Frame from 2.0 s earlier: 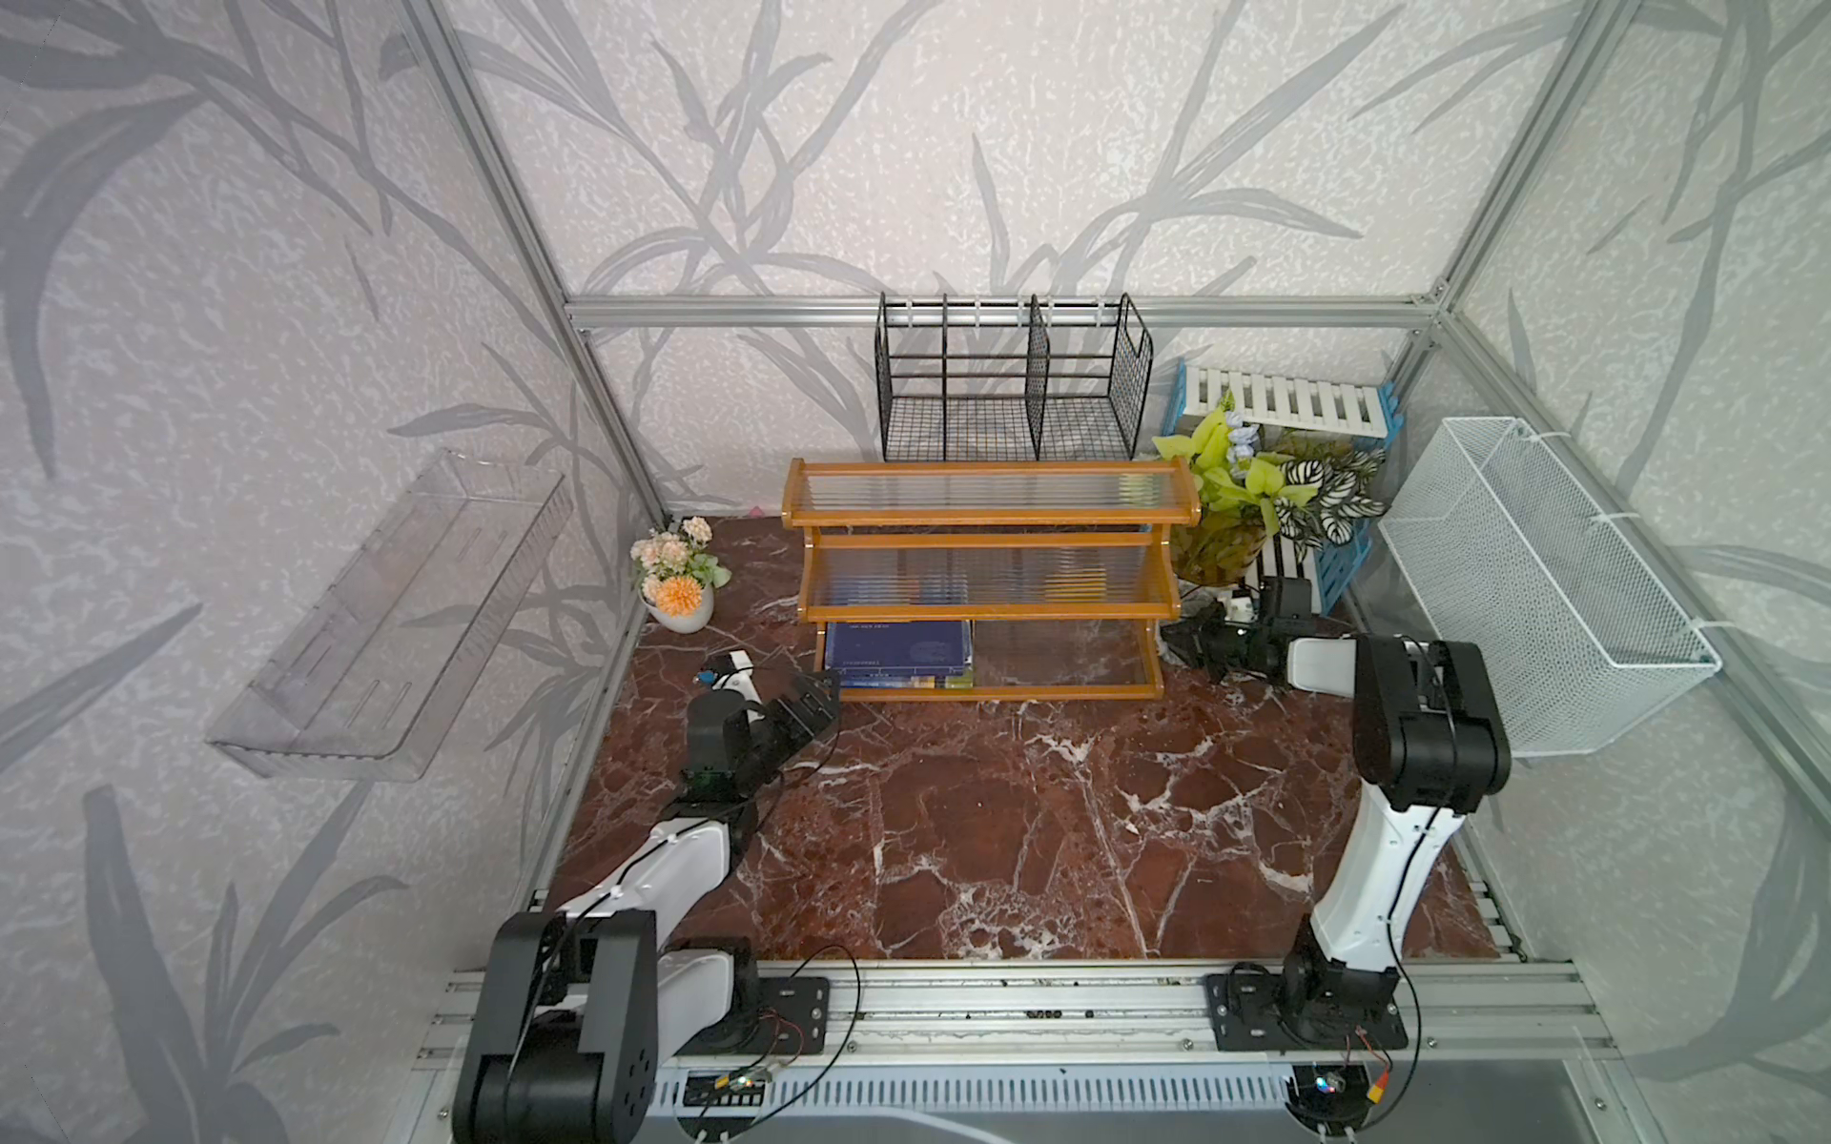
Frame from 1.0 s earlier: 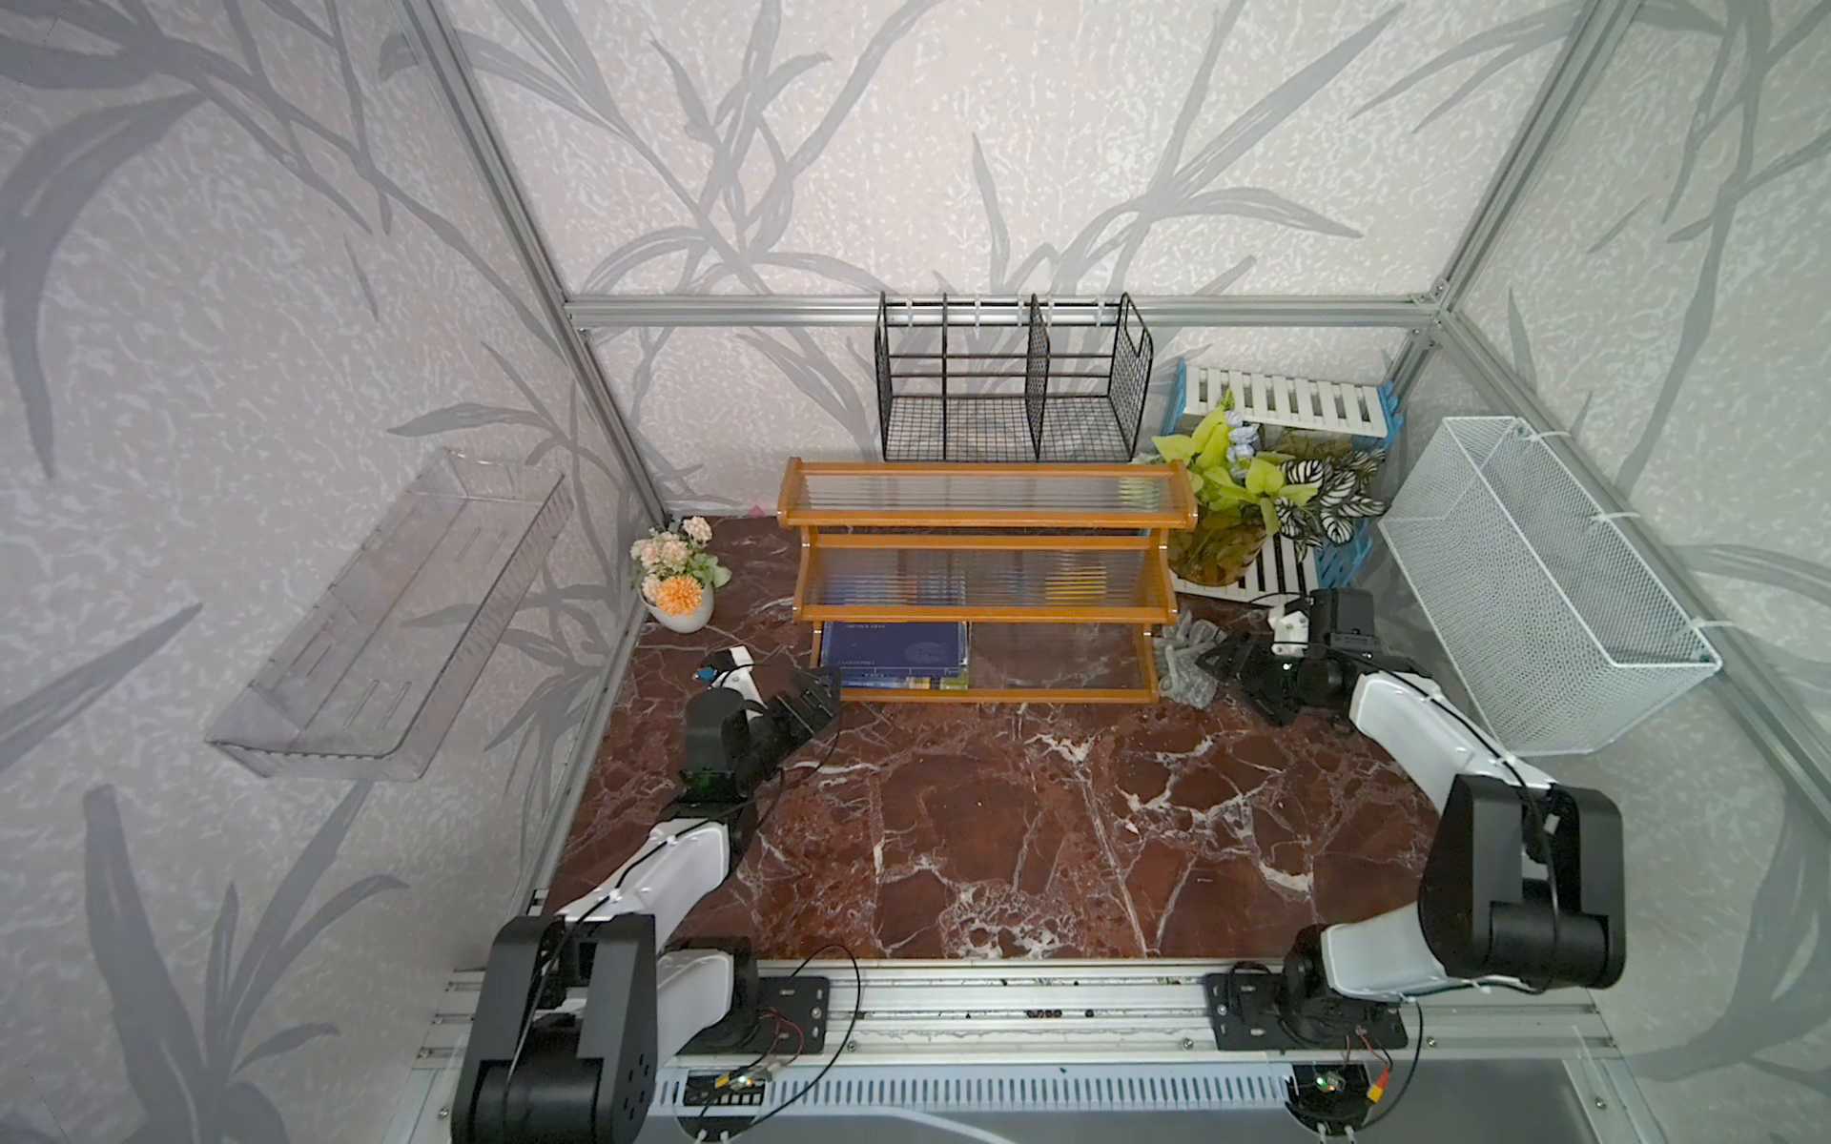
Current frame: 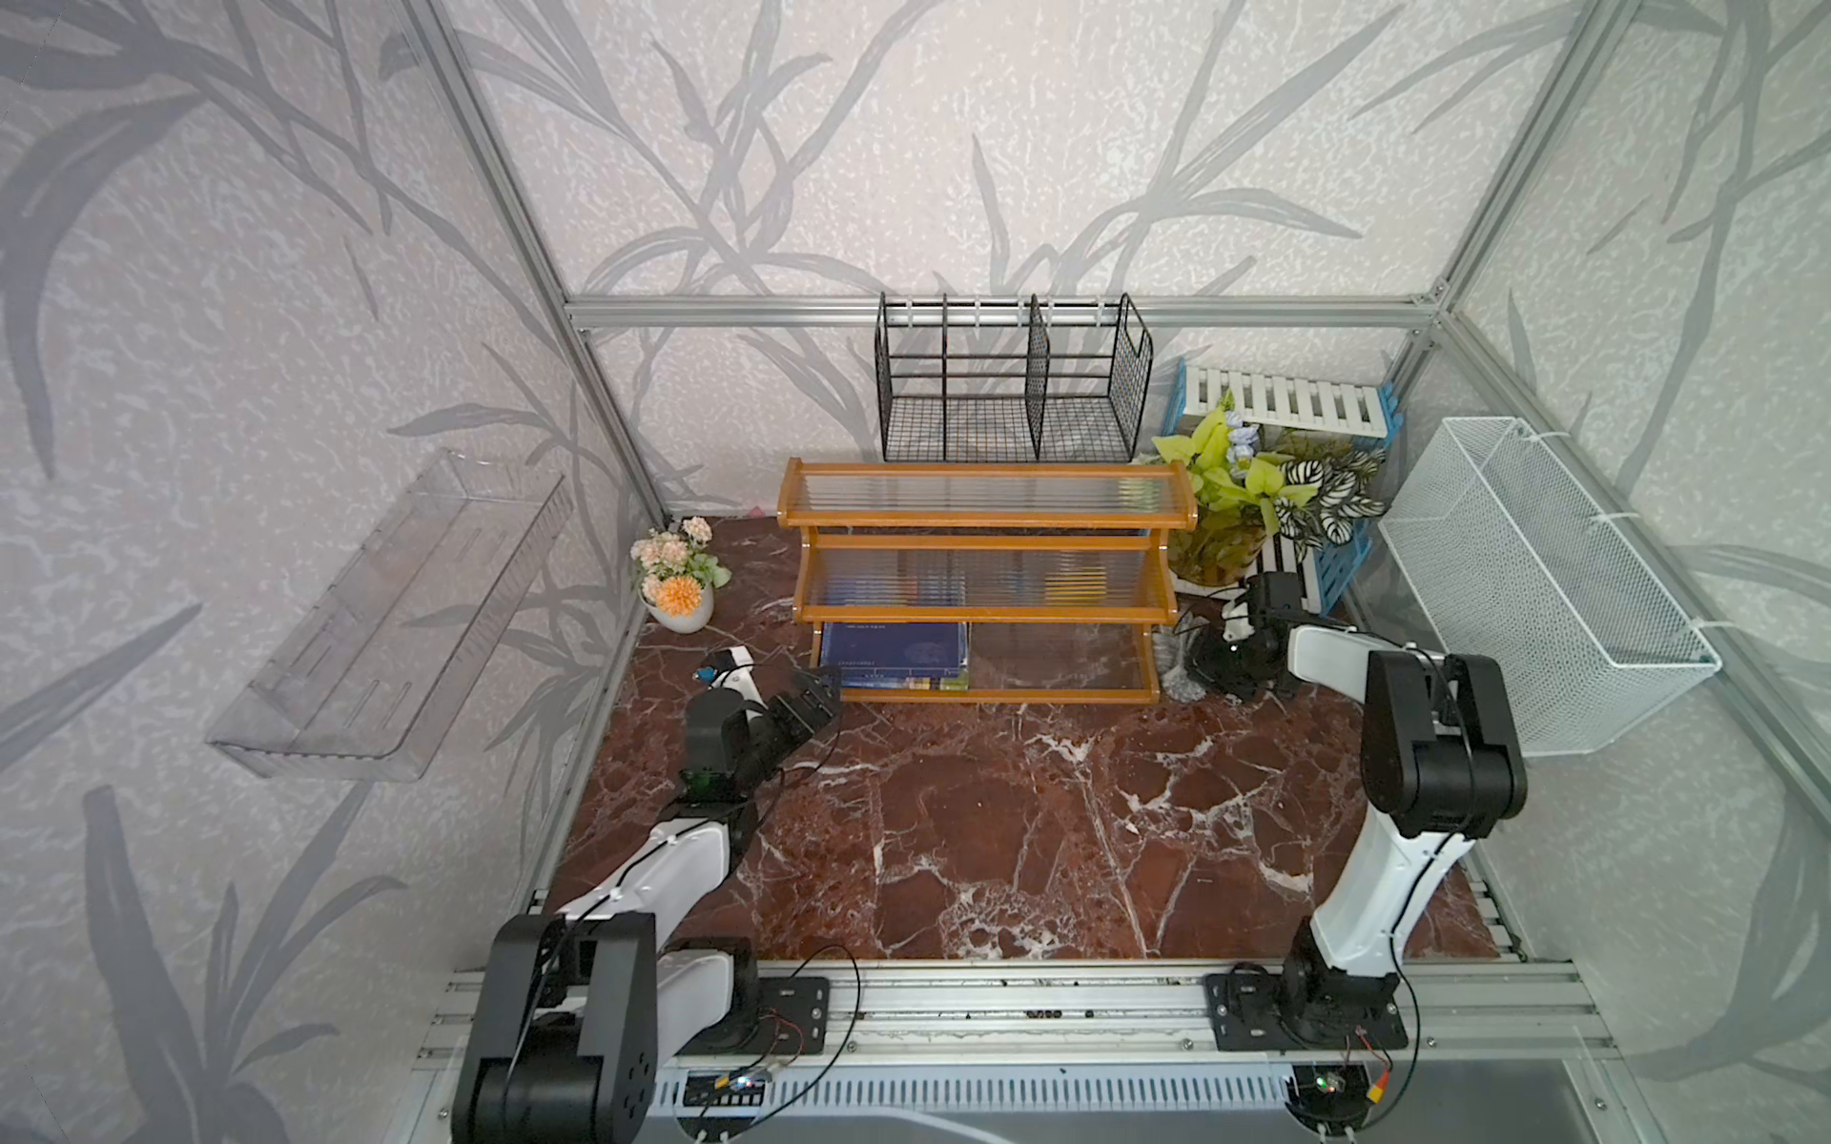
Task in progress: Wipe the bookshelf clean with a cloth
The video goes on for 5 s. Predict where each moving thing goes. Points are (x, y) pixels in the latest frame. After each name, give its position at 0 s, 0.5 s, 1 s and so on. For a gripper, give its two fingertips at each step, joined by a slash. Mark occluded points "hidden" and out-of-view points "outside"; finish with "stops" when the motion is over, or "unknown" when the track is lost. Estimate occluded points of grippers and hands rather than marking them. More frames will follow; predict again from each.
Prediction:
grey cloth: (1182, 664) (1188, 651) (1183, 653) (1179, 668) (1176, 645) (1179, 619) (1186, 587) (1190, 570) (1188, 582) (1186, 580) (1189, 566)
robot's right gripper: (1185, 670)/(1186, 671) (1201, 673)/(1202, 675) (1162, 659)/(1162, 661) (1164, 677)/(1165, 679) (1161, 656)/(1162, 658) (1153, 627)/(1154, 629) (1162, 606)/(1163, 608) (1185, 568)/(1186, 570) (1195, 597)/(1196, 599) (1160, 594)/(1161, 595) (1171, 563)/(1172, 565)

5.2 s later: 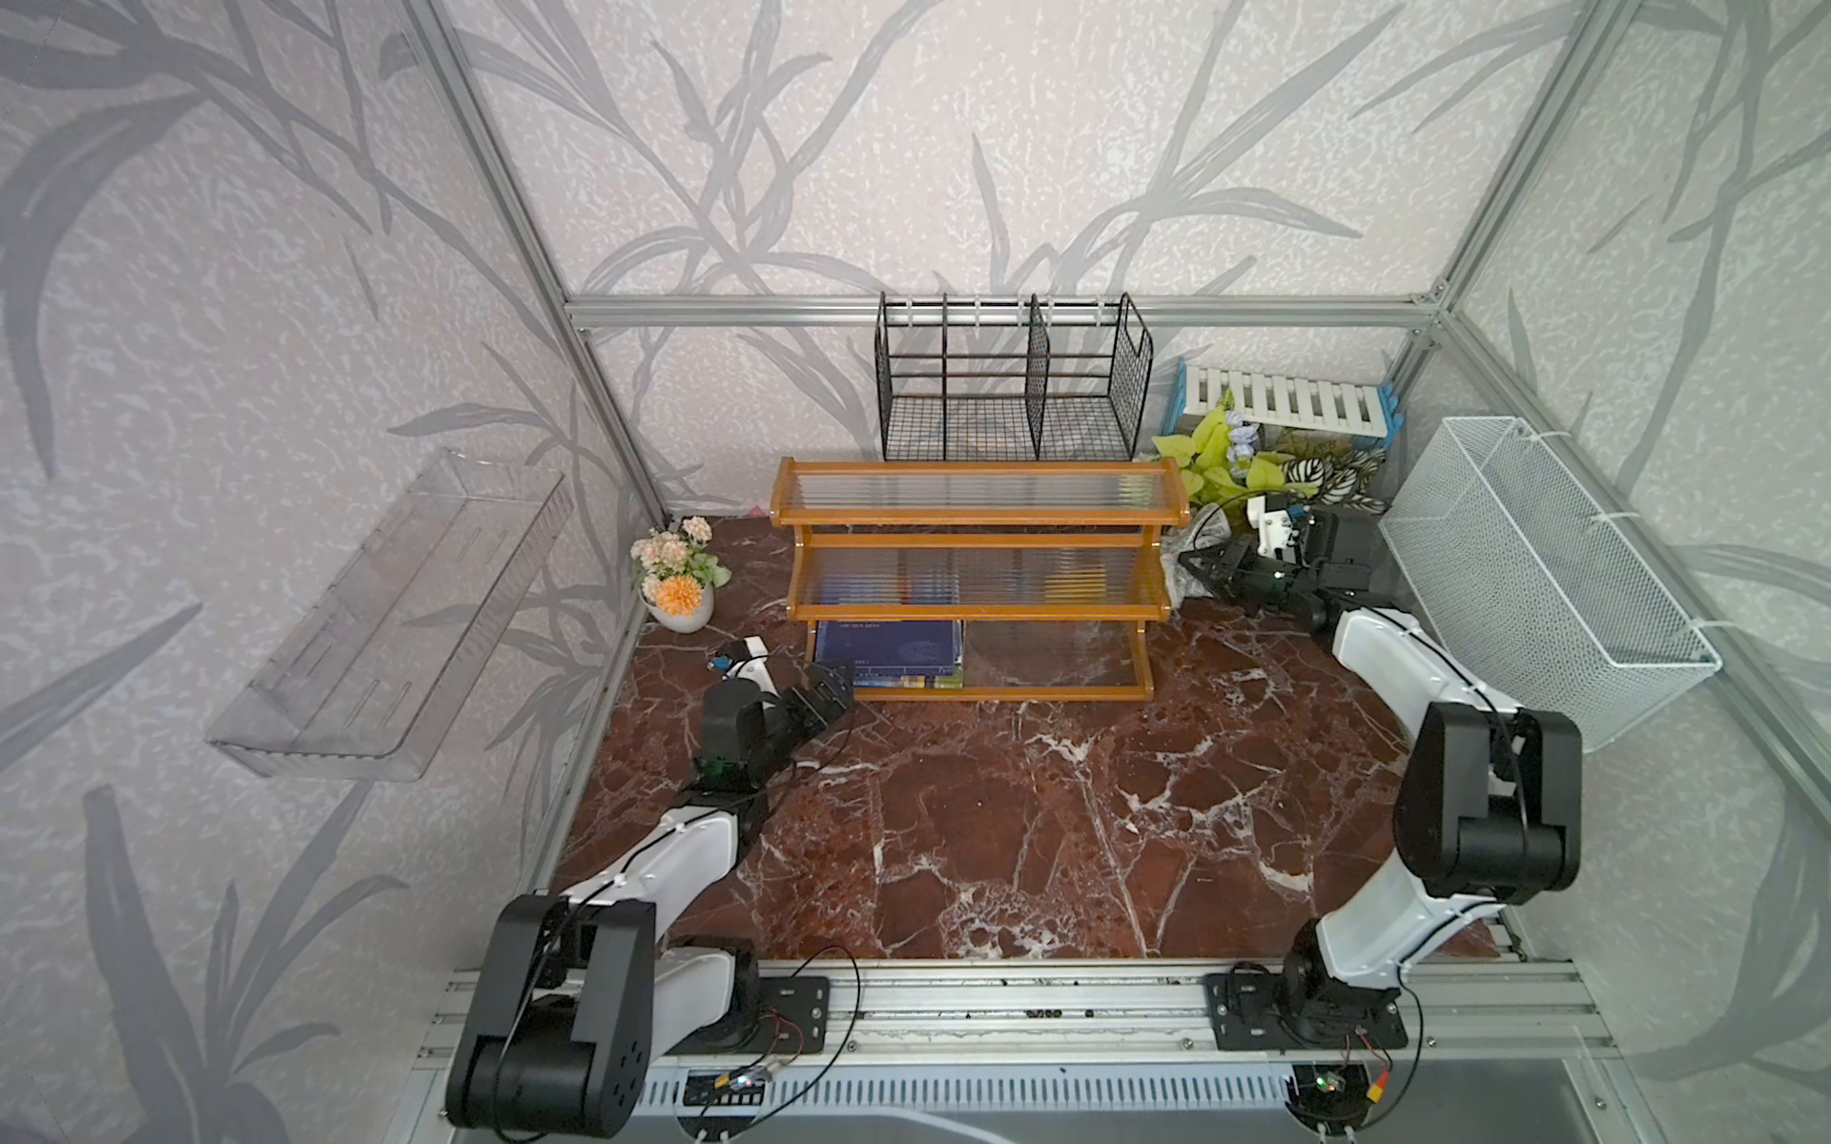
grey cloth: (1193, 558) (1219, 477) (1217, 472) (1215, 466) (1212, 460) (1218, 465) (1157, 574) (1024, 730) (993, 778) stops
robot's left gripper: (812, 694)/(852, 664) (812, 695)/(852, 665) (812, 695)/(852, 665) (813, 699)/(853, 668) (815, 700)/(856, 669) (814, 696)/(856, 666) (821, 697)/(868, 673) (839, 718)/(891, 700) (864, 733)/(918, 719) (917, 757)/(973, 759) (976, 774)/(1032, 792)
robot's right gripper: (1180, 558)/(1181, 559) (1197, 492)/(1198, 493) (1226, 477)/(1227, 478) (1178, 506)/(1179, 507) (1194, 476)/(1195, 477) (1224, 461)/(1224, 463) (1153, 592)/(1154, 592) (1011, 748)/(1014, 747) (984, 787)/(1023, 779) (1056, 750)/(1100, 743) (1124, 762)/(1170, 764)

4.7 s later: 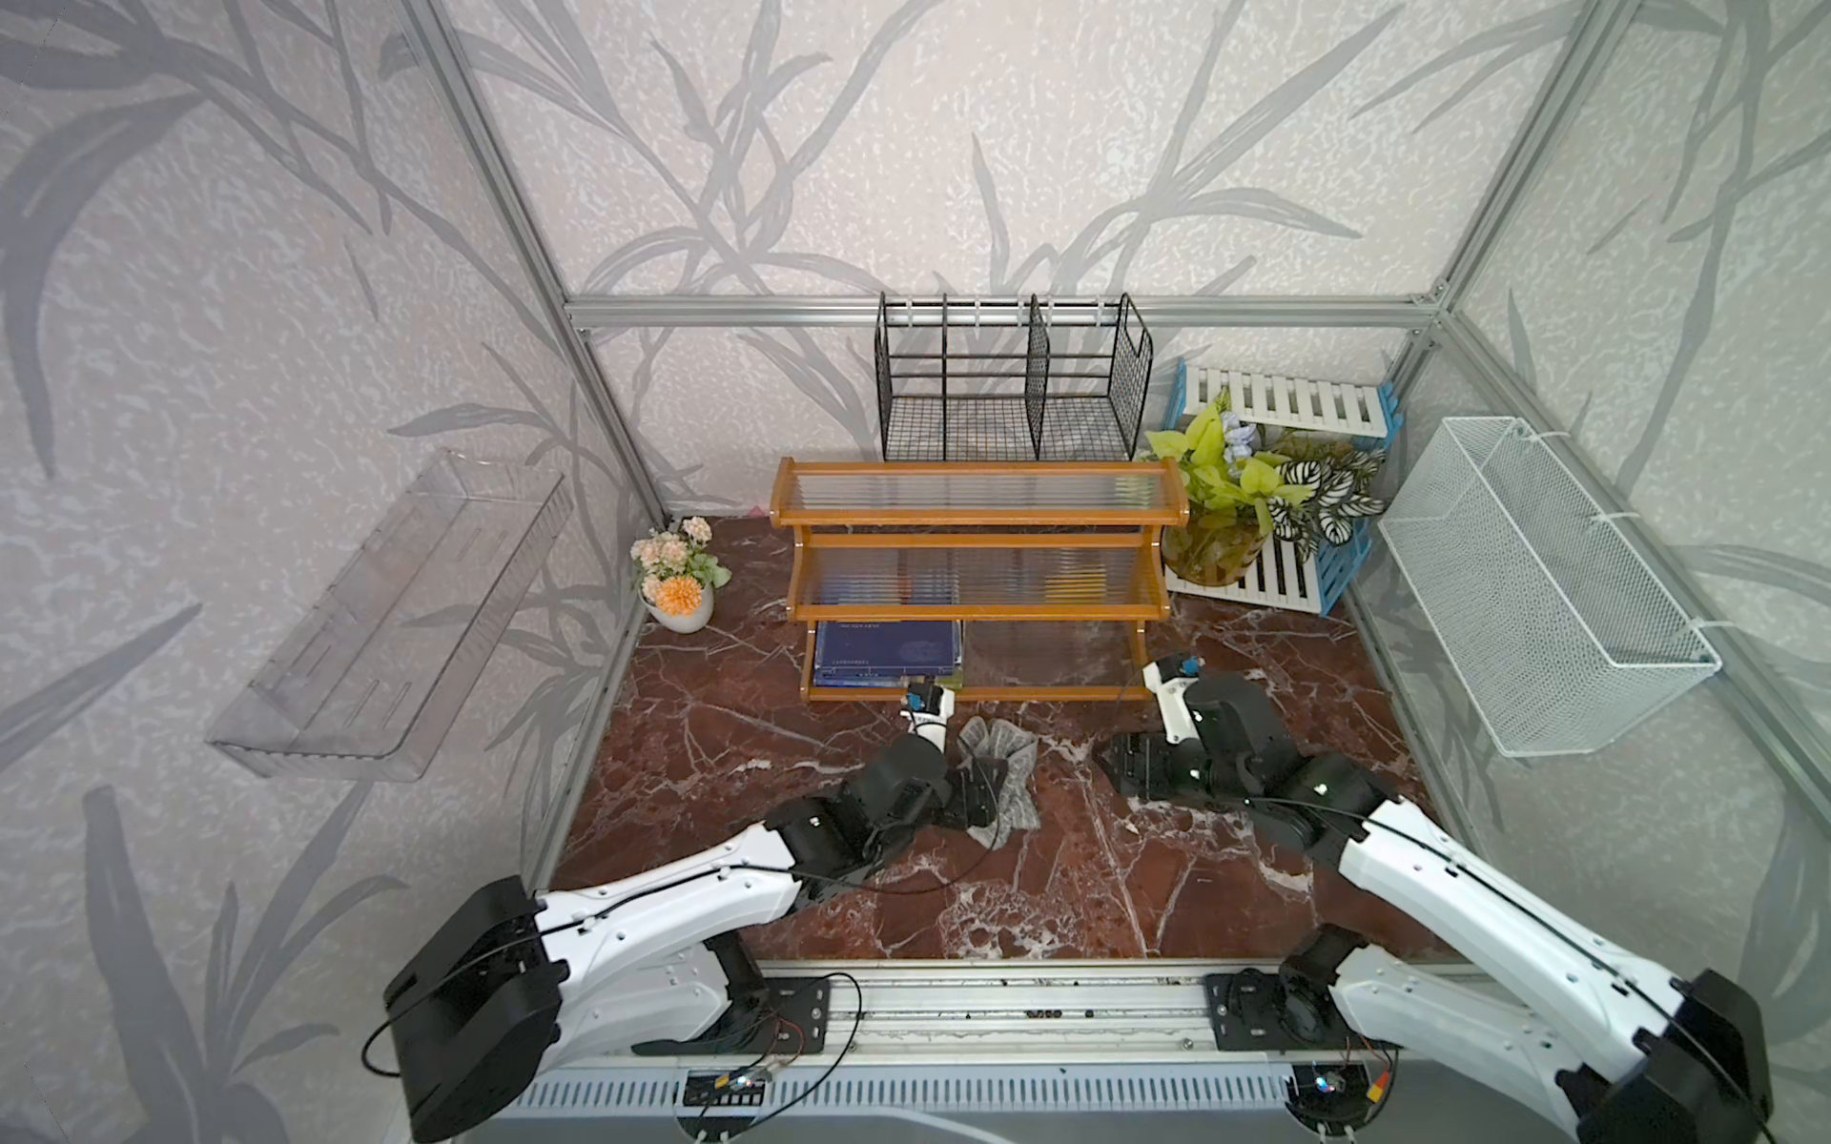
grey cloth: (998, 781) (996, 775) (955, 752) (799, 702) (737, 681) (757, 652) (773, 634) (780, 647) (783, 651) (781, 606) (776, 579)
robot's left gripper: (950, 757)/(1007, 767) (972, 786)/(1020, 803) (971, 783)/(976, 784) (794, 730)/(798, 727) (751, 705)/(754, 702) (789, 666)/(791, 663) (807, 626)/(810, 624) (805, 671)/(807, 668) (808, 668)/(810, 665) (819, 607)/(821, 605) (815, 590)/(817, 587)
robot's right gripper: (1094, 754)/(1139, 751) (1125, 767)/(1171, 770) (1128, 767)/(1174, 772) (1119, 764)/(1165, 771) (1121, 756)/(1170, 763) (1116, 758)/(1165, 768) (1110, 740)/(1158, 750) (1112, 736)/(1159, 746) (1121, 740)/(1168, 748) stops

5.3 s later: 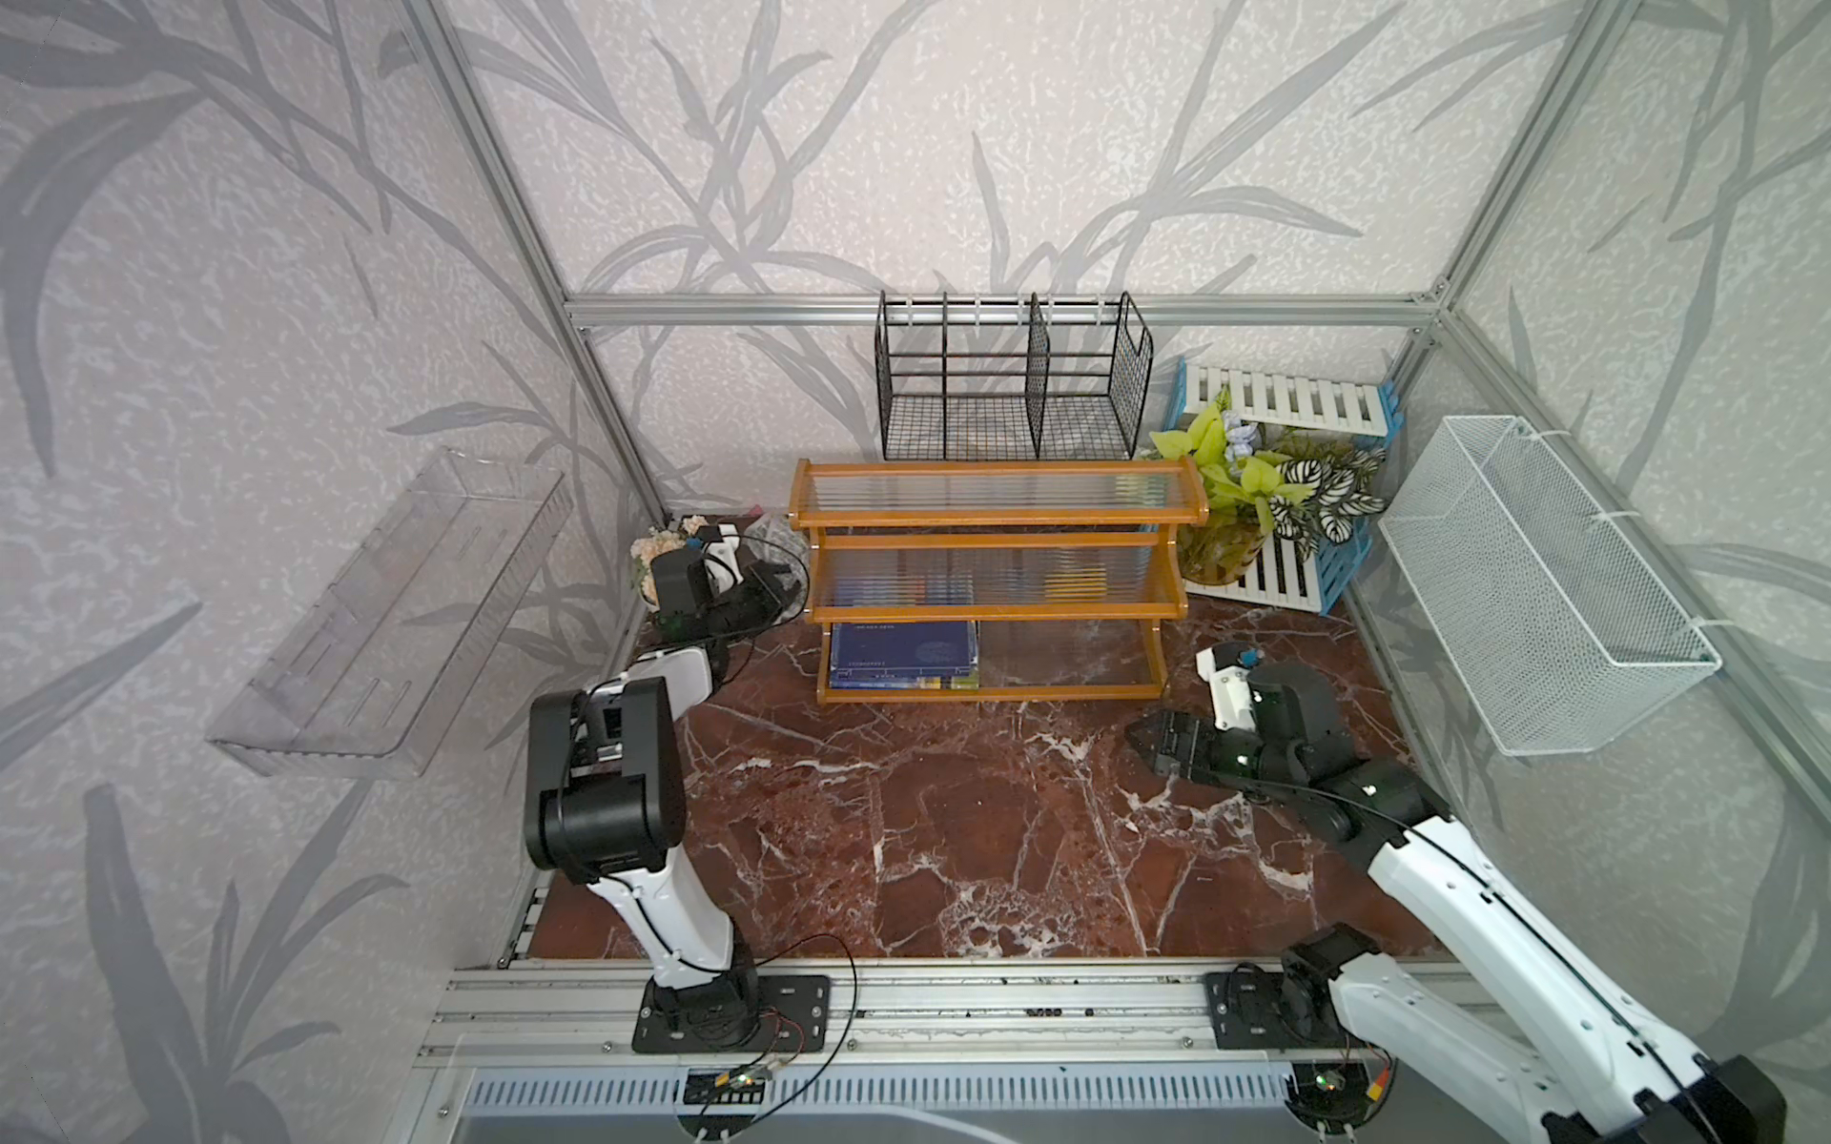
grey cloth: (772, 563) (772, 559) (775, 546) (766, 520) (762, 498) (767, 494) (754, 470) (813, 529) (949, 684) (1032, 785) (1049, 805)
robot's left gripper: (805, 574)/(807, 571) (805, 580)/(807, 578) (813, 559)/(816, 557) (804, 517)/(807, 515) (785, 506)/(788, 504) (808, 506)/(810, 504) (791, 458)/(793, 456) (780, 503)/(783, 502) (950, 695)/(953, 696) (1055, 828)/(1059, 830) (1043, 831)/(1065, 838)
robot's right gripper: (1127, 732)/(1177, 743) (1128, 732)/(1177, 742) (1131, 733)/(1181, 743) (1135, 731)/(1184, 740) (1137, 731)/(1185, 739) (1136, 732)/(1185, 741) (1136, 732)/(1185, 741) (1139, 735)/(1186, 741) (1149, 739)/(1204, 738) (1145, 748)/(1200, 747) (1112, 777)/(1174, 774)

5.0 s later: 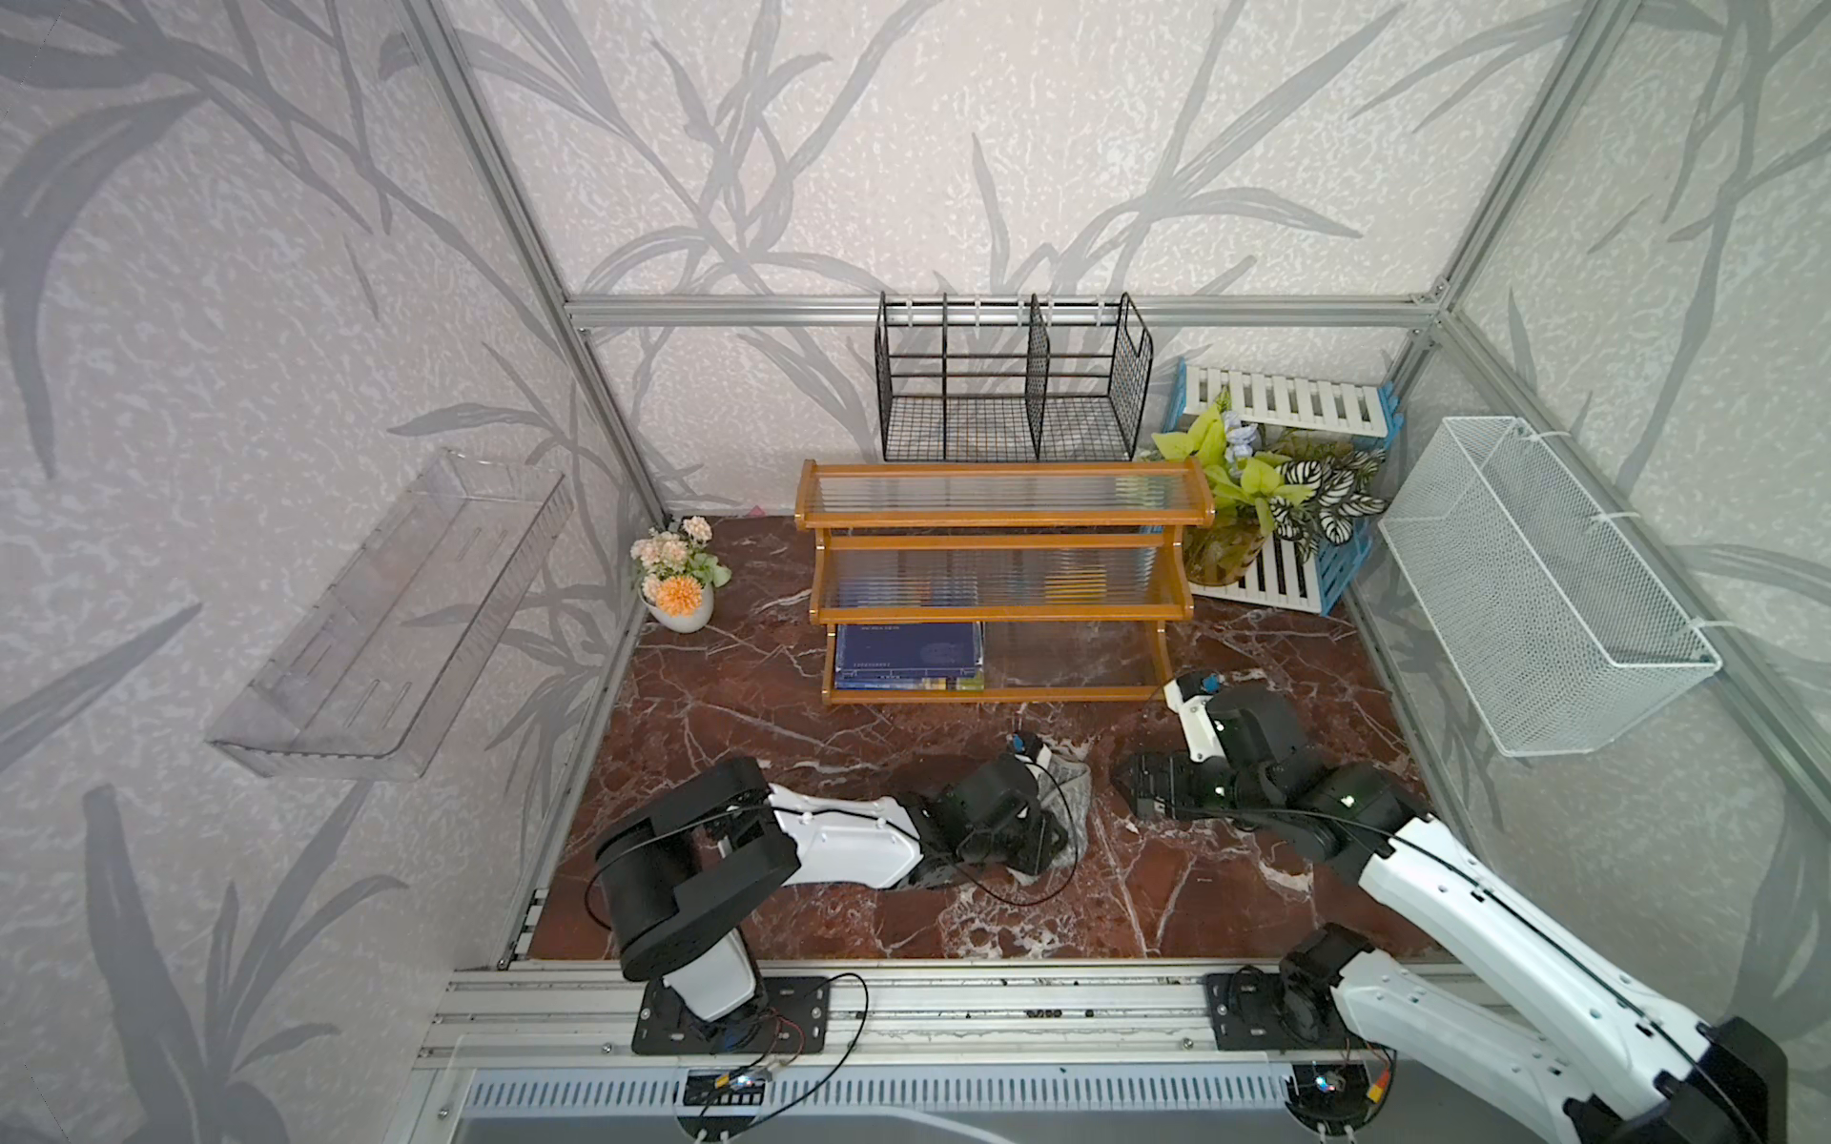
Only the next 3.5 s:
robot's left gripper: (1041, 829)/(1066, 837) (996, 794)/(1049, 807) (891, 756)/(951, 751) (788, 719)/(847, 690) (687, 691)/(753, 653) (678, 704)/(748, 676) (724, 662)/(795, 656) (727, 663)/(797, 659)
robot's right gripper: (1111, 777)/(1173, 774) (1077, 784)/(1136, 779) (1020, 818)/(1077, 810) (1082, 745)/(1146, 742) (1284, 696)/(1358, 732) (1256, 673)/(1325, 698) (1225, 661)/(1293, 673) (1225, 659)/(1294, 670)

